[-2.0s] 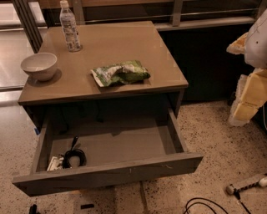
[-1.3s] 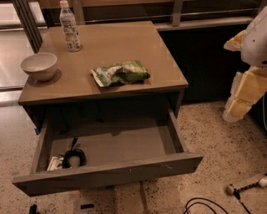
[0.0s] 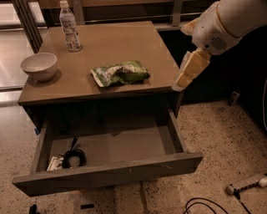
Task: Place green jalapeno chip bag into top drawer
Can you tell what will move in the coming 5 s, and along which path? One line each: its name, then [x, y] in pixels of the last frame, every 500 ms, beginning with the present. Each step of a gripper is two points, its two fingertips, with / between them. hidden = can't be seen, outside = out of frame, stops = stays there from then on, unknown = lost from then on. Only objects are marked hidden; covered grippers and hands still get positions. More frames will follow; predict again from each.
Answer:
white robot gripper with yellow fingers: [176, 88]/[182, 30] [175, 88]/[185, 32] [163, 81]/[176, 28] [152, 77]/[162, 27] [143, 76]/[151, 26] [139, 76]/[142, 28] [134, 77]/[135, 31] [131, 78]/[130, 34] [128, 80]/[128, 42] [127, 78]/[127, 52] [126, 68]/[126, 61]

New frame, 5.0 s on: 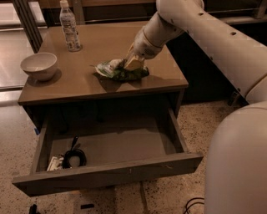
green jalapeno chip bag: [122, 70] [122, 70] [123, 71] [127, 76] [127, 83] [126, 91] [124, 99] [127, 112] [128, 129] [126, 139] [123, 141]
white robot gripper with yellow fingers: [126, 68]/[126, 61] [126, 68]/[126, 62] [126, 69]/[127, 63] [131, 72]/[131, 66] [131, 78]/[131, 71] [129, 85]/[129, 77] [128, 92]/[128, 84] [130, 104]/[130, 97] [131, 122]/[131, 115] [130, 133]/[130, 127] [128, 136]/[128, 130]

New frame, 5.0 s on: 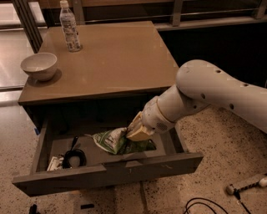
green jalapeno chip bag: [123, 141] [124, 139] [124, 134] [123, 130] [120, 128] [119, 131] [119, 134] [118, 135] [118, 135] [118, 137] [117, 139]
white robot gripper with yellow fingers: [128, 136]/[128, 130] [129, 134]/[129, 129] [129, 130]/[129, 125] [128, 126]/[127, 121] [125, 125]/[124, 120] [124, 128]/[123, 123] [123, 130]/[123, 126] [123, 132]/[123, 127] [123, 132]/[123, 127] [125, 138]/[123, 122] [129, 151]/[127, 109]

